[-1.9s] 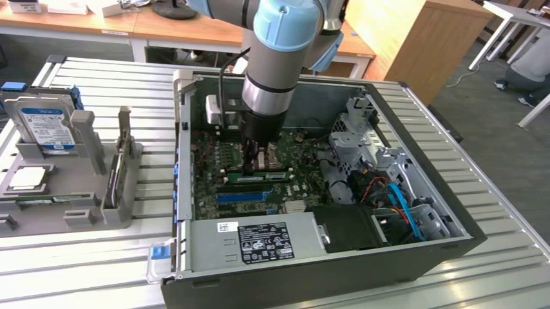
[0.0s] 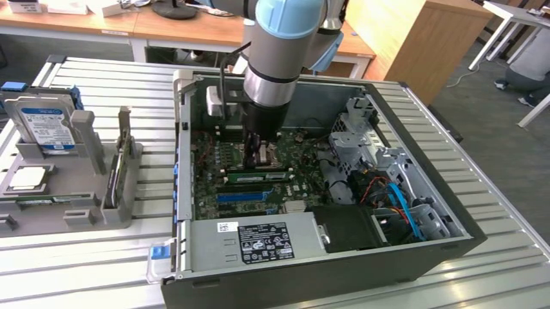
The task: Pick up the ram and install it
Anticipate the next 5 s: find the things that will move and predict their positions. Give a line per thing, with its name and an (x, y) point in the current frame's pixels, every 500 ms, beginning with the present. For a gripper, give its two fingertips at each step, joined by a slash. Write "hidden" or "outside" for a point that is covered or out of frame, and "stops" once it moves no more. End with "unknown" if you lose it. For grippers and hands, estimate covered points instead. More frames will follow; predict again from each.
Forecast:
black gripper: (249, 170)/(249, 167) (250, 169)/(250, 166) (250, 168)/(250, 166) (251, 167)/(251, 165) (252, 167)/(252, 164) (256, 167)/(256, 164) (260, 166)/(260, 164) (264, 166)/(264, 163) (267, 166)/(267, 163) stops

